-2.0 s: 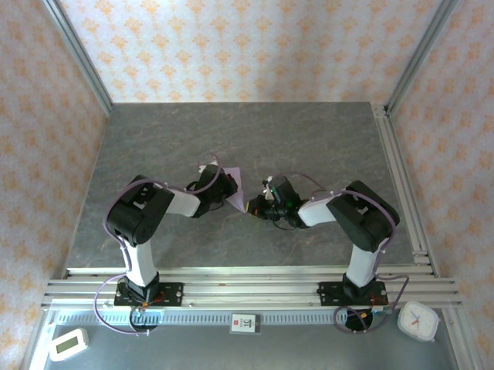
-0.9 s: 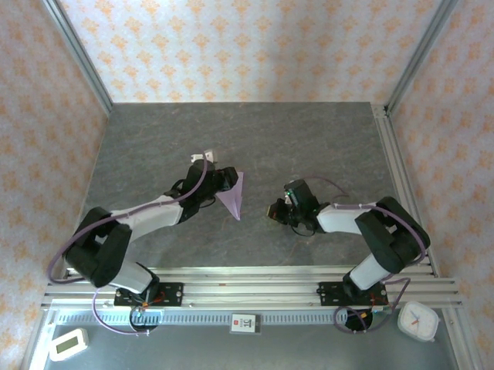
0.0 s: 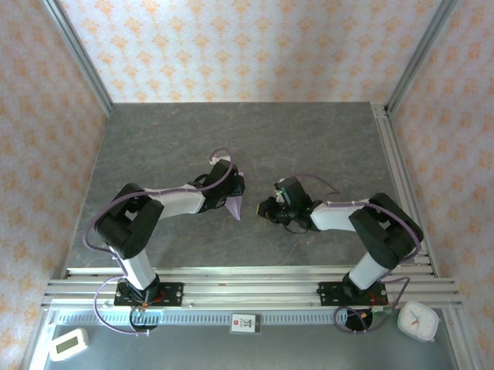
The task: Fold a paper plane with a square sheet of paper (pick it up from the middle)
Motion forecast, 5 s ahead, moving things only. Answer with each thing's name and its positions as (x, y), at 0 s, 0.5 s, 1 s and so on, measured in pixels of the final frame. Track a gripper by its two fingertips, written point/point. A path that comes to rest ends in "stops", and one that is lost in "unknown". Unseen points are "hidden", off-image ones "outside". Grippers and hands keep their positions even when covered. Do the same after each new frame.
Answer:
purple folded paper: (231, 190) (229, 190) (228, 190) (230, 190) (230, 192) (230, 195) (232, 196) (230, 195) (278, 128) (303, 140) (278, 168)
robot's left gripper: (231, 183)/(240, 181) (230, 189)/(240, 189) (236, 196)/(246, 197) (237, 197)/(248, 198) (236, 201)/(245, 200) (238, 202)/(245, 199) (239, 202)/(246, 199) (237, 201)/(244, 197) (207, 160)/(218, 150) (199, 183)/(210, 173) (192, 181)/(202, 170)
robot's right gripper: (258, 211)/(260, 212) (260, 213)/(264, 215) (263, 208)/(267, 210) (264, 210)/(268, 212) (250, 216)/(256, 220) (243, 223)/(248, 227) (240, 221)/(244, 223) (243, 218)/(243, 218) (279, 150)/(279, 150) (303, 169)/(303, 169) (276, 211)/(276, 211)

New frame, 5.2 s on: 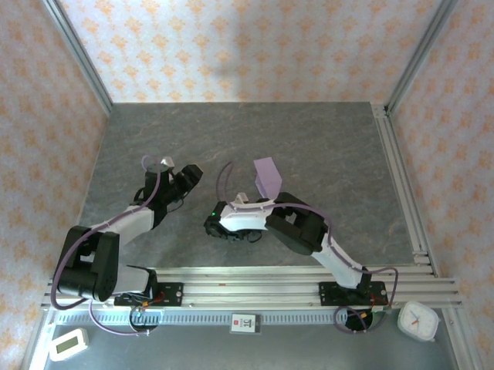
purple folded paper: (268, 179) (268, 180) (268, 181) (265, 182) (262, 189) (258, 199) stops
robot's left gripper: (191, 181)/(200, 170) (209, 180)/(220, 171) (277, 185)/(289, 180) (273, 186)/(286, 180) (267, 195)/(280, 192) (260, 213)/(272, 215) (262, 216)/(272, 219) (260, 216)/(270, 218) (260, 216)/(270, 218) (254, 201)/(268, 207) (256, 213)/(271, 221)
robot's right gripper: (268, 215)/(273, 204) (283, 168)/(298, 167) (310, 186)/(318, 193) (306, 193)/(312, 199) (298, 194)/(304, 200) (281, 203)/(287, 208) (270, 201)/(275, 204) (270, 201)/(274, 205) (268, 203)/(268, 203) (271, 199)/(271, 199) (271, 199)/(271, 199)

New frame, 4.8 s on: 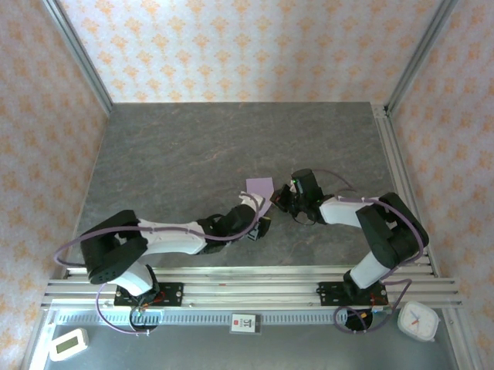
robot's left gripper: (252, 211)/(267, 219) (257, 211)/(270, 219) (260, 218)/(261, 218) (249, 214)/(250, 214) (254, 220)/(255, 220) (257, 221)/(257, 221) (258, 223)/(258, 223) (260, 221)/(260, 221) (257, 215)/(266, 220) (255, 217)/(265, 224) (258, 221)/(259, 222)
robot's right gripper: (271, 199)/(271, 199) (271, 200)/(271, 200) (273, 202)/(273, 202) (272, 189)/(278, 194) (275, 190)/(280, 194) (271, 196)/(278, 199) (267, 193)/(276, 198) (269, 203)/(269, 203) stops

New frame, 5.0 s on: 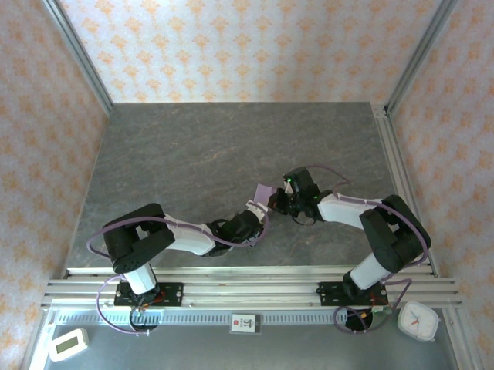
robot's left gripper: (258, 221)/(259, 222) (258, 222)/(258, 222) (256, 220)/(256, 220) (257, 220)/(257, 220) (257, 220)/(257, 220) (257, 220)/(257, 220) (257, 220)/(257, 220) (257, 220)/(257, 220) (256, 205)/(259, 205) (265, 207)/(265, 207) (259, 218)/(259, 218)
robot's right gripper: (269, 204)/(269, 204) (269, 195)/(276, 198) (270, 198)/(275, 200) (261, 198)/(264, 199) (260, 204)/(262, 205) (260, 208)/(260, 208) (255, 201)/(256, 201) (257, 207)/(257, 207) stops

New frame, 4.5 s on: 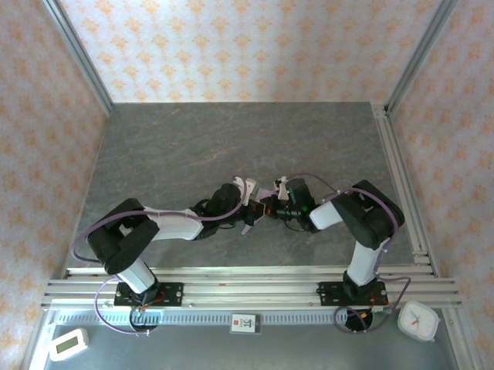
purple folded paper: (259, 207) (259, 207) (259, 207) (257, 205) (257, 206) (257, 205) (258, 205) (260, 205) (264, 202) (271, 197) (300, 180)
robot's left gripper: (265, 207)/(265, 207) (259, 218)/(259, 218) (261, 217)/(261, 218) (254, 223)/(254, 223) (241, 233)/(241, 233) (259, 219)/(259, 219) (259, 220)/(259, 220) (260, 218)/(260, 218) stops
robot's right gripper: (257, 207)/(257, 207) (257, 207)/(257, 207) (256, 206)/(256, 206) (256, 206)/(256, 206) (255, 206)/(255, 206) (255, 205)/(255, 205) (253, 202)/(256, 203) (255, 195)/(261, 199) (261, 188)/(268, 194) (275, 180)/(282, 187) (309, 162)/(315, 171)

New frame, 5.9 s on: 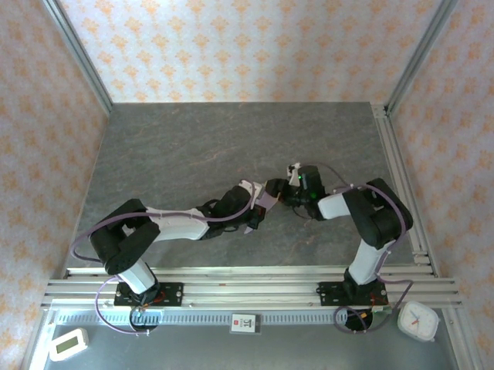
purple folded paper: (263, 205) (255, 210) (255, 211) (252, 208) (252, 208) (252, 208) (252, 208) (257, 211) (265, 220) (256, 184) (250, 193)
robot's left gripper: (265, 210)/(265, 210) (262, 219)/(262, 220) (260, 210)/(267, 213) (246, 190)/(253, 190) (247, 199)/(253, 199) (242, 194)/(251, 195) (244, 199)/(252, 200) (253, 203)/(256, 204) (266, 213)/(266, 213) (254, 174)/(254, 174) (244, 190)/(245, 190)
robot's right gripper: (265, 188)/(272, 193) (259, 188)/(268, 194) (287, 170)/(293, 177) (278, 208)/(278, 208) (273, 211)/(273, 211) (272, 211)/(272, 211) (271, 211)/(271, 211) (270, 212)/(270, 212) (269, 211)/(269, 211) (270, 204)/(270, 204) (274, 208)/(274, 208)

